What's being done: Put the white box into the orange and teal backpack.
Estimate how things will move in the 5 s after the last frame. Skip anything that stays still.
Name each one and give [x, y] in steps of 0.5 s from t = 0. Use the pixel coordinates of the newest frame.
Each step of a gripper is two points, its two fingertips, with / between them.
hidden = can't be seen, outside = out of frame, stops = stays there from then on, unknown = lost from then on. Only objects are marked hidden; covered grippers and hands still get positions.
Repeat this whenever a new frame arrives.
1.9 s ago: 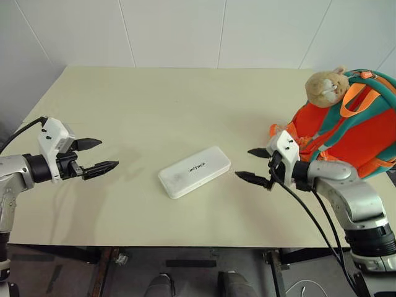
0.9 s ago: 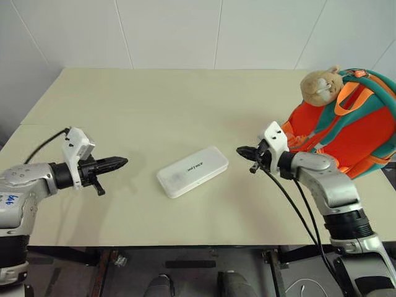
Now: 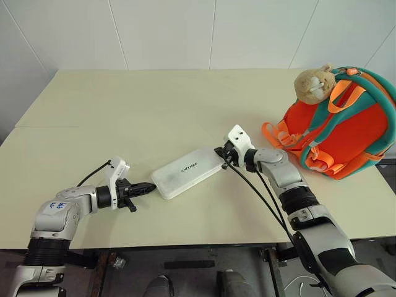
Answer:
white box: [189, 173] [190, 179] [194, 196] [200, 199] [202, 200] [202, 200] [202, 200] [200, 199] [197, 196] [192, 194] [187, 191]
beige plush zipper charm: [315, 86] [315, 86] [319, 87] [324, 88] stops
left gripper: [157, 186]/[155, 184] [154, 184]/[152, 183] [156, 189]/[154, 187] [160, 196]/[158, 194] [156, 188]/[151, 183] [158, 184]/[151, 187] [163, 184]/[157, 194] [175, 187]/[167, 198] [180, 189]/[173, 197] [177, 191]/[172, 196] [173, 189]/[168, 193]
right gripper: [214, 150]/[216, 148] [223, 165]/[224, 163] [233, 193]/[235, 191] [238, 194]/[239, 191] [250, 195]/[252, 185] [251, 198]/[258, 177] [244, 198]/[253, 176] [239, 200]/[247, 178] [241, 194]/[251, 173] [258, 176]/[275, 159] [301, 158]/[321, 148]

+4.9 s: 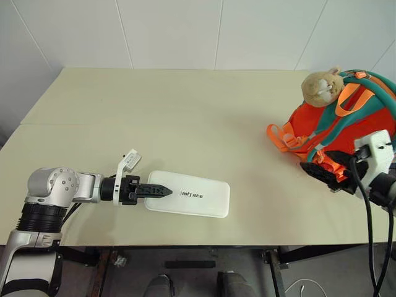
white box: [187, 194] [187, 180] [161, 144] [137, 111] [129, 104] [133, 112] [138, 119] [155, 124] hidden hidden hidden
orange and teal backpack: [345, 126] [345, 126] [328, 123] [298, 121] [243, 130] [243, 137] [243, 143] [243, 146] [242, 143] stops
beige plush zipper charm: [324, 88] [324, 88] [299, 76] [264, 65] [200, 86] [202, 105] [203, 125] [203, 134] [202, 129] [200, 125] [199, 126]
left gripper: [173, 192]/[168, 196] [173, 178]/[169, 183] [148, 144]/[145, 148] [126, 112]/[123, 117] [117, 106]/[114, 112] [119, 116]/[116, 117] [122, 126]/[117, 122] [137, 130]/[134, 121] [180, 132]/[179, 120] [202, 140]/[202, 121] [187, 145]/[183, 114]
right gripper: [299, 163]/[324, 152] [307, 135]/[312, 134] [279, 115]/[283, 114] [244, 100]/[247, 98] [208, 129]/[210, 126] [214, 148]/[217, 146] [221, 168]/[223, 166] [224, 179]/[227, 177] [221, 176]/[224, 174] [218, 173]/[221, 171] [217, 173]/[220, 171]

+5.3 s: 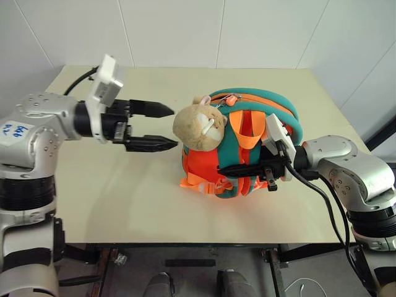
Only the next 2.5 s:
beige plush zipper charm: [200, 126] [191, 120] [179, 112] [167, 121] [168, 147] [167, 160]
left gripper: [179, 144]/[175, 113] [183, 130]/[179, 106] [173, 117]/[170, 103] [163, 122]/[162, 114] [164, 147]/[162, 138] [163, 161]/[158, 148]
right gripper: [217, 171]/[220, 170] [216, 173]/[219, 171] [216, 176]/[219, 174] [216, 178]/[218, 176] [216, 179]/[218, 177] [218, 184]/[224, 174]

